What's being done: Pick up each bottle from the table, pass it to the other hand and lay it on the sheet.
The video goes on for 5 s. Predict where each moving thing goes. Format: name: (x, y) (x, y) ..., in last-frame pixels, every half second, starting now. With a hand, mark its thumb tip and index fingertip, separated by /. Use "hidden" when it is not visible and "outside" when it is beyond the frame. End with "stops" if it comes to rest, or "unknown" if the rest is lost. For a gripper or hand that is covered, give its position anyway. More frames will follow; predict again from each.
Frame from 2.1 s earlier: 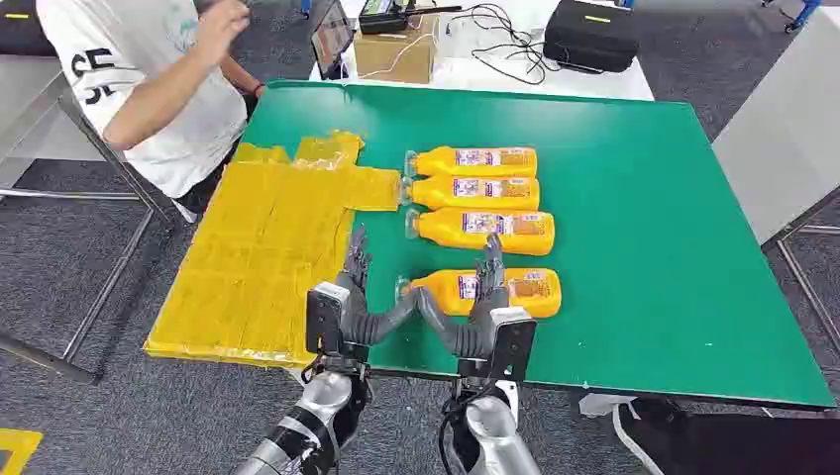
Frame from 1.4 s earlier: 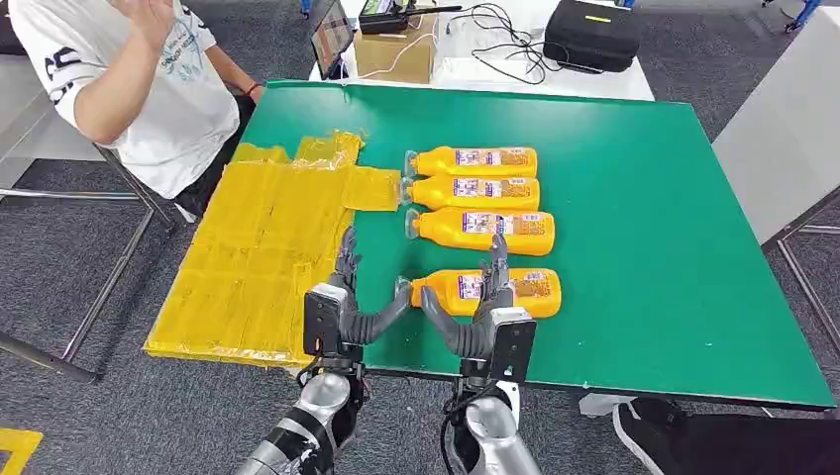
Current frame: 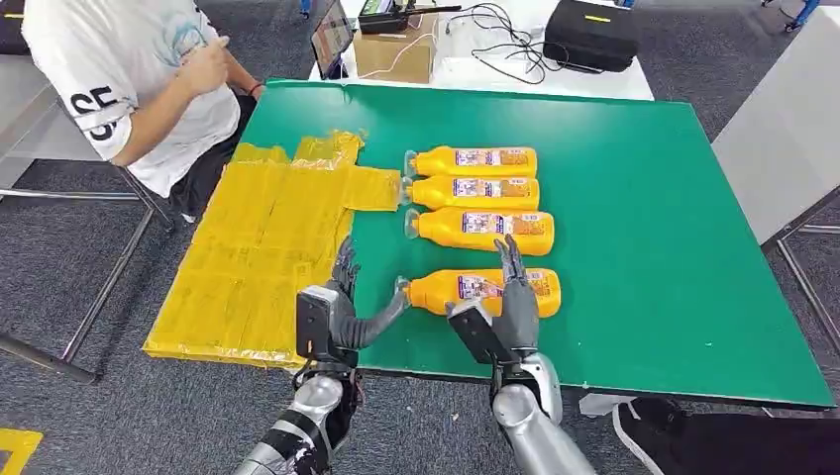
orange detergent bottle: (484, 293) (484, 293) (484, 287) (482, 281) (479, 279) (419, 243) (399, 244) (379, 246) (364, 244) (353, 241) (315, 242)
orange detergent bottle: (483, 231) (483, 231) (483, 231) (482, 231) (480, 232) (483, 231) (483, 231) (483, 231) (483, 231) (483, 232) (490, 276)
left robot hand: (403, 289)/(349, 236) (407, 299)/(357, 240) (412, 299)/(366, 240) (414, 301)/(368, 239) (411, 300)/(367, 239) (392, 279)/(343, 224) (392, 265)/(337, 223) (392, 251)/(331, 221) (385, 242)/(321, 218) (374, 237)/(308, 213) (339, 256)/(317, 212)
right robot hand: (449, 307)/(500, 237) (459, 307)/(503, 239) (459, 304)/(494, 244) (459, 298)/(484, 248) (459, 291)/(478, 256) (430, 269)/(454, 228) (408, 277)/(431, 232) (386, 285)/(407, 235) (378, 287)/(408, 227) (380, 285)/(426, 212) (396, 266)/(449, 194)
human hand: (226, 39)/(227, 51) (236, 75)/(238, 87) (232, 112)/(238, 124) (230, 150)/(233, 159) (232, 155)/(234, 164) (231, 151)/(232, 160) (232, 149)/(232, 158) (232, 148)/(232, 157) (304, 169)/(301, 182) (424, 205)/(415, 225) (442, 258)/(440, 284)

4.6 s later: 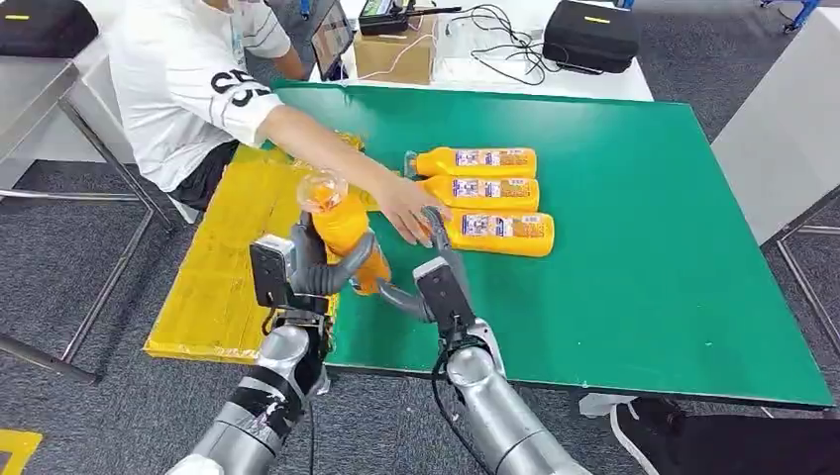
orange detergent bottle: (350, 240) (306, 243) (278, 256) (265, 268) (262, 268) (263, 269) (264, 270) (264, 270) (264, 270) (276, 215) (291, 146)
orange detergent bottle: (483, 232) (492, 288) (495, 309) (495, 308) (495, 308) (495, 308) (495, 308) (495, 308) (497, 305) (500, 302) (504, 298)
left robot hand: (371, 236)/(306, 213) (331, 261)/(320, 212) (310, 281)/(322, 231) (306, 291)/(318, 248) (309, 291)/(316, 240) (312, 294)/(312, 235) (326, 301)/(307, 226) (337, 276)/(296, 207) (338, 265)/(295, 198) (340, 262)/(298, 195) (341, 260)/(301, 193)
right robot hand: (381, 285)/(429, 209) (400, 261)/(454, 190) (404, 250)/(459, 179) (397, 248)/(452, 175) (392, 249)/(444, 175) (390, 252)/(442, 180) (396, 262)/(447, 188) (432, 283)/(472, 221) (450, 295)/(481, 241) (455, 298)/(483, 245) (457, 299)/(484, 247)
human hand: (448, 213)/(438, 234) (440, 269)/(440, 296) (407, 193)/(415, 215) (302, 64)/(306, 73) (151, 4)/(139, 0) (164, 35)/(153, 28) (240, 132)/(240, 142) (239, 135)/(237, 145) (240, 199)/(219, 225) (248, 173)/(236, 196) (257, 119)/(261, 135)

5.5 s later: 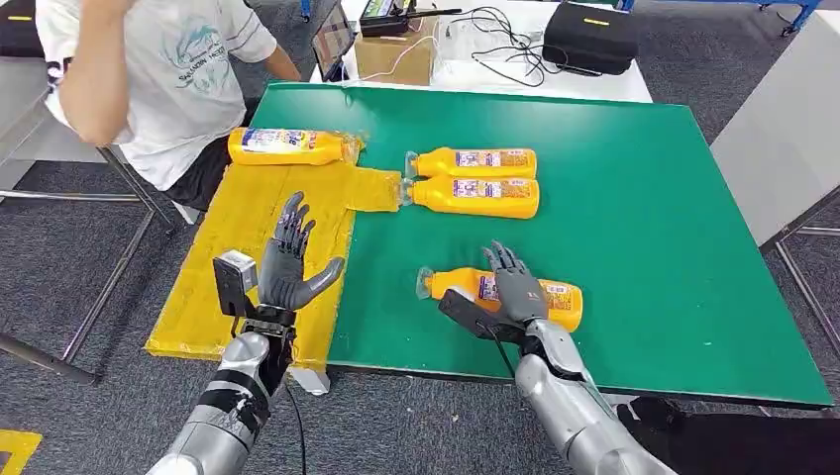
orange detergent bottle: (504, 298) (504, 298) (507, 293) (506, 289) (495, 283) (469, 271) (430, 244) (393, 221) (378, 224) (364, 247) (364, 247)
orange detergent bottle: (472, 197) (472, 197) (472, 197) (472, 197) (472, 197) (472, 197) (472, 197) (470, 239) (467, 302) stops
left robot hand: (341, 260)/(301, 193) (340, 264)/(299, 196) (330, 269)/(288, 204) (329, 268)/(287, 204) (331, 267)/(290, 202) (336, 265)/(296, 203) (359, 263)/(319, 204) (383, 266)/(349, 209) (383, 267)/(351, 205) (383, 248)/(350, 176) (377, 245)/(356, 191)
right robot hand: (457, 299)/(486, 247) (470, 304)/(499, 253) (492, 311)/(519, 260) (494, 308)/(517, 265) (486, 300)/(507, 263) (467, 290)/(485, 254) (439, 275)/(455, 229) (403, 267)/(426, 211) (387, 271)/(409, 214) (373, 287)/(392, 235) (373, 288)/(398, 226)
human hand: (133, 1)/(125, 0) outside outside (151, 7)/(184, 0) outside (224, 62)/(252, 64) (391, 128)/(403, 147) (412, 221)/(421, 241) (346, 223)/(352, 241) (221, 64)/(238, 71) (222, 118)/(230, 127)

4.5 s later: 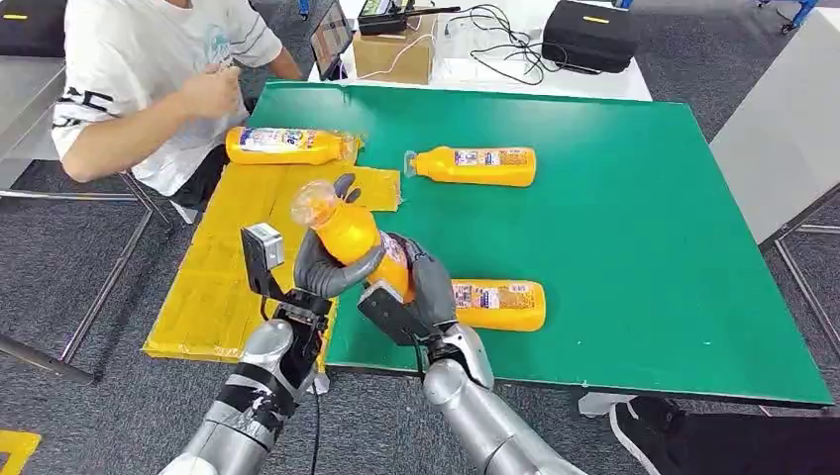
orange detergent bottle: (364, 247) (364, 247) (359, 242) (340, 230) (293, 210) (283, 244) (271, 261) (281, 255) (276, 260) (280, 233) (280, 168)
orange detergent bottle: (469, 303) (469, 305) (470, 306) (470, 306) (470, 306) (470, 306) (470, 306) (470, 306) (470, 306) (485, 301) (490, 295)
left robot hand: (383, 248)/(350, 176) (377, 245)/(356, 191) (367, 235)/(351, 194) (349, 217)/(326, 178) (326, 216)/(276, 179) (320, 269)/(331, 224) (316, 293)/(333, 256) (319, 291)/(343, 244) (323, 299)/(324, 230) (318, 270)/(286, 194) (317, 255)/(281, 181)
right robot hand: (373, 287)/(392, 235) (373, 288)/(398, 226) (378, 284)/(415, 213) (392, 273)/(447, 196) (404, 255)/(465, 186) (396, 256)/(454, 186) (380, 258)/(436, 185) (371, 268)/(421, 193) (387, 291)/(423, 228) (436, 307)/(465, 251) (470, 313)/(497, 257)
human hand: (221, 64)/(238, 71) (222, 118)/(230, 127) (223, 151)/(225, 161) (223, 154)/(225, 163) (225, 154)/(225, 163) (223, 154)/(224, 163) (224, 156)/(225, 165) (226, 155)/(226, 164) (210, 139)/(213, 152) (244, 209)/(235, 239) (232, 136)/(233, 157)

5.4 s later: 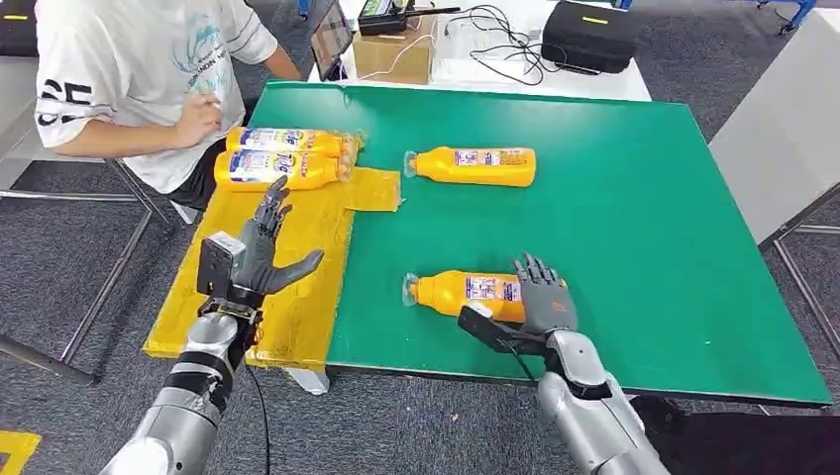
orange detergent bottle: (490, 295) (487, 279) (457, 261) (427, 224) (389, 221) (380, 230) (378, 243) (355, 239) (320, 228) (269, 250) (244, 259)
orange detergent bottle: (472, 165) (471, 168) (469, 167) (472, 165) (472, 165) (472, 165) (472, 165) (475, 208) (478, 280) (473, 299) (470, 302)
left robot hand: (322, 253)/(285, 177) (332, 249)/(303, 169) (337, 245)/(304, 171) (366, 252)/(330, 183) (393, 264)/(352, 205) (397, 266)/(367, 207) (394, 265)/(381, 204) (375, 259)/(358, 200) (349, 248)/(316, 194) (309, 276)/(306, 232) (286, 291)/(301, 251)
right robot hand: (490, 316)/(516, 261) (496, 294)/(512, 258) (475, 285)/(488, 255) (441, 278)/(464, 233) (405, 280)/(429, 230) (388, 291)/(416, 234) (376, 303)/(407, 239) (382, 295)/(427, 225) (399, 276)/(453, 207) (407, 265)/(465, 196) (409, 261)/(468, 193)
human hand: (214, 97)/(221, 112) (226, 151)/(223, 163) (221, 151)/(218, 163) (221, 148)/(218, 160) (221, 148)/(218, 160) (301, 134)/(298, 150) (401, 115)/(399, 136) (442, 183)/(433, 208) (436, 250)/(428, 285) (430, 203)/(427, 229) (297, 71)/(289, 77)

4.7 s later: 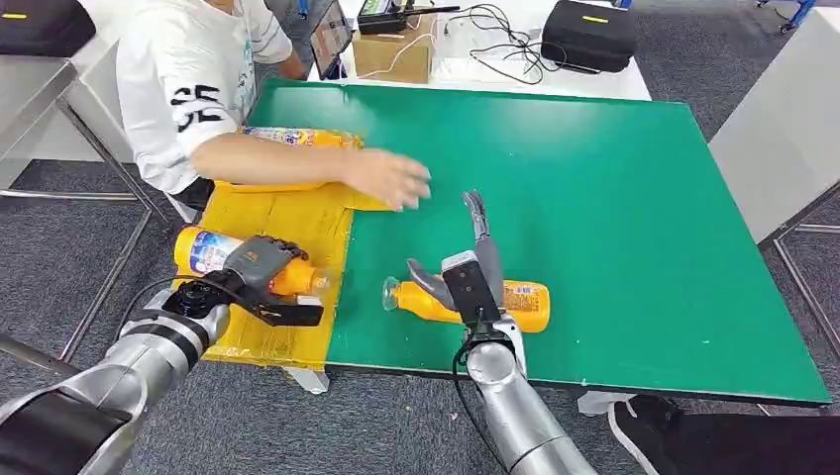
orange detergent bottle: (248, 262) (241, 257) (243, 257) (266, 244) (264, 244) (265, 244) (267, 208) (268, 200) stops
orange detergent bottle: (470, 302) (470, 302) (470, 302) (471, 302) (471, 302) (471, 302) (474, 303) (477, 289) (467, 269) (436, 242) (399, 224)
left robot hand: (291, 291)/(306, 252) (282, 290)/(298, 251) (284, 290)/(299, 251) (297, 287)/(315, 240) (297, 300)/(314, 239) (298, 291)/(273, 217) (302, 265)/(260, 196) (311, 253)/(268, 182) (322, 247)/(281, 175) (337, 246)/(299, 175) (353, 250)/(314, 184)
right robot hand: (409, 261)/(469, 193) (408, 261)/(467, 193) (406, 262)/(465, 193) (396, 264)/(453, 194) (403, 280)/(434, 213) (433, 312)/(461, 248) (461, 331)/(485, 273) (479, 316)/(499, 268) (479, 294)/(497, 257) (452, 278)/(471, 241) (417, 275)/(438, 229)
human hand: (428, 173)/(428, 193) (210, 3)/(197, 0) (177, 47)/(202, 46) (196, 73)/(214, 76) (208, 123)/(214, 140) (235, 185)/(228, 216) (217, 175)/(221, 209) (222, 157)/(222, 179) (227, 148)/(222, 161) stops

